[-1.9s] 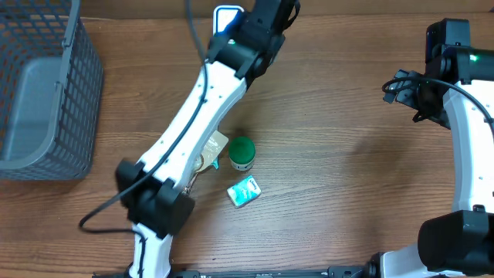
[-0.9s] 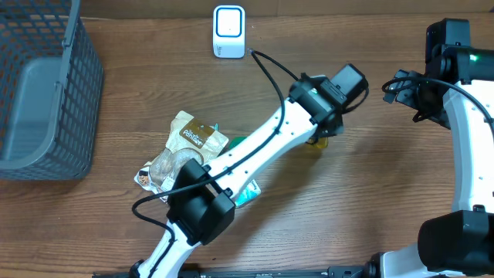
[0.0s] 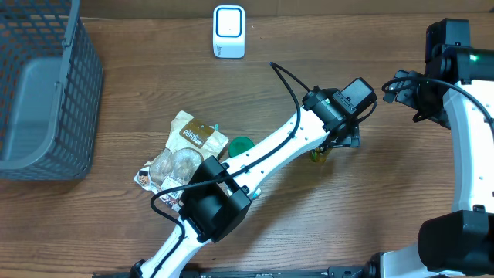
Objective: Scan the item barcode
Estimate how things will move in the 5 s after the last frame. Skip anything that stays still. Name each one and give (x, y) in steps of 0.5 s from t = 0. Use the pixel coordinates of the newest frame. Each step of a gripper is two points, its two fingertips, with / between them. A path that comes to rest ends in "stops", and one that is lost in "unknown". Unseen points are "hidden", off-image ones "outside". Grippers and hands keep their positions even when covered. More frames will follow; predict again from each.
robot's left gripper: (307, 140)/(345, 138) (300, 118)/(339, 114) (231, 96)/(269, 87) (197, 102)/(236, 100) (199, 121)/(236, 126) (214, 124)/(247, 129) (193, 96)/(228, 95) (131, 90)/(172, 77) stops
robot's right gripper: (394, 99)/(436, 117) (394, 99)/(435, 117) (394, 99)/(436, 117) (394, 99)/(435, 117) (394, 99)/(435, 117) (394, 99)/(435, 117) (394, 99)/(436, 117) (394, 99)/(435, 117) (394, 99)/(435, 117) (376, 92)/(414, 111) (364, 76)/(397, 93)

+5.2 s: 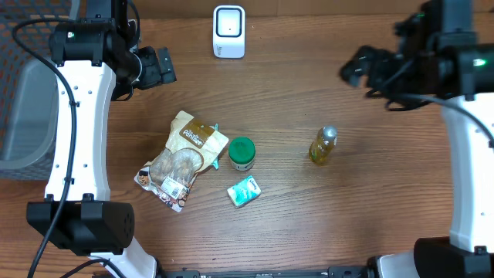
robot's right gripper: (340, 76)/(379, 90) (253, 112)/(295, 114) (230, 150)/(267, 150) (231, 153)/(260, 153) (234, 152)/(259, 157) (237, 153)/(259, 155) (235, 160)/(260, 148) (230, 150)/(266, 147) (233, 152)/(269, 155) (235, 155)/(267, 157) (241, 155)/(264, 157)

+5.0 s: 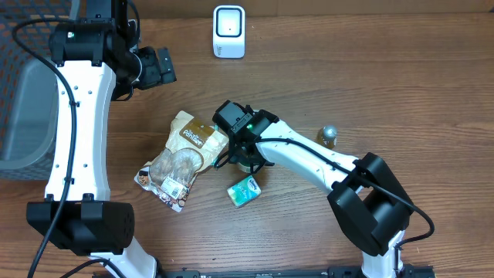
white jar with green lid: (248, 157) (259, 152) (247, 188) (240, 201) (233, 207) (229, 203) (234, 158) (227, 86) (225, 35) (231, 11) (235, 2)
robot's right gripper: (241, 155)/(264, 157) (249, 149)/(271, 151) (237, 185)/(260, 190) (226, 201)/(249, 210) (222, 202)/(245, 214) (218, 198)/(240, 208) (225, 153)/(246, 154) (222, 76)/(244, 76) (215, 30)/(238, 29) (220, 13)/(240, 13) (225, 9)/(244, 9)

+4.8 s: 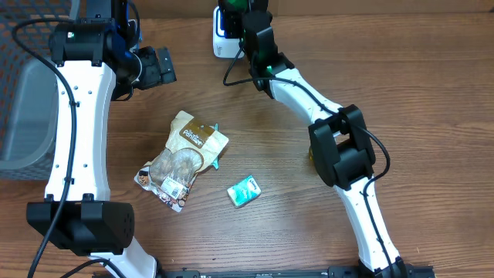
white jar with green lid: (235, 2) hidden hidden (379, 79) (371, 106) (369, 110) stops
robot's right gripper: (225, 2)/(245, 3) (225, 10)/(244, 10) outside (370, 60)/(394, 66) (364, 102)/(385, 109) (357, 104)/(387, 115) (356, 70)/(384, 83) (274, 84)/(311, 87) (248, 141)/(251, 141) (241, 197)/(248, 197) (250, 207)/(250, 207)

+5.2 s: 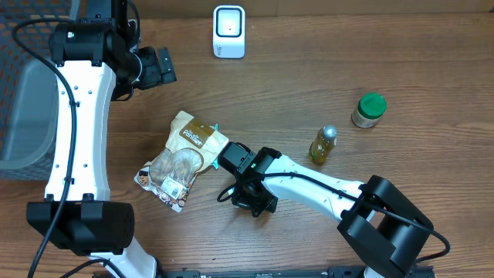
teal tissue pack: hidden (240, 181) (239, 170) hidden hidden hidden hidden (238, 164) (238, 163) (238, 162) (240, 160)
robot's right gripper: (250, 208)/(250, 208) (245, 196)/(245, 196) (247, 176)/(251, 177) (255, 163)/(258, 164) (261, 151)/(267, 153) (239, 159)/(249, 163) (247, 163)/(255, 168) (245, 161)/(253, 166) (247, 164)/(251, 166) (247, 165)/(251, 168) (256, 159)/(263, 161)

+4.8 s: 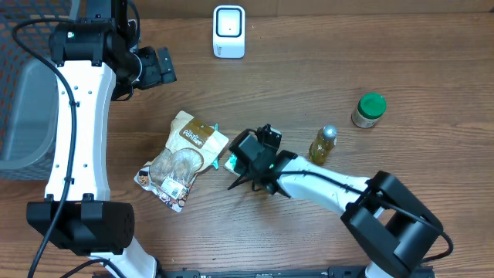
teal tissue pack: (238, 161) (244, 158) (249, 156) (249, 157) (249, 158) (225, 152) (234, 165) (242, 175) (241, 175) (239, 172) (239, 169)
robot's right gripper: (249, 163)/(252, 164) (254, 156)/(268, 159) (252, 157)/(263, 161) (254, 157)/(260, 160) (256, 159)/(257, 160) (233, 151)/(233, 151) (245, 168)/(245, 168) (246, 170)/(246, 170) (246, 169)/(246, 169) (250, 158)/(250, 158) (245, 167)/(245, 167)

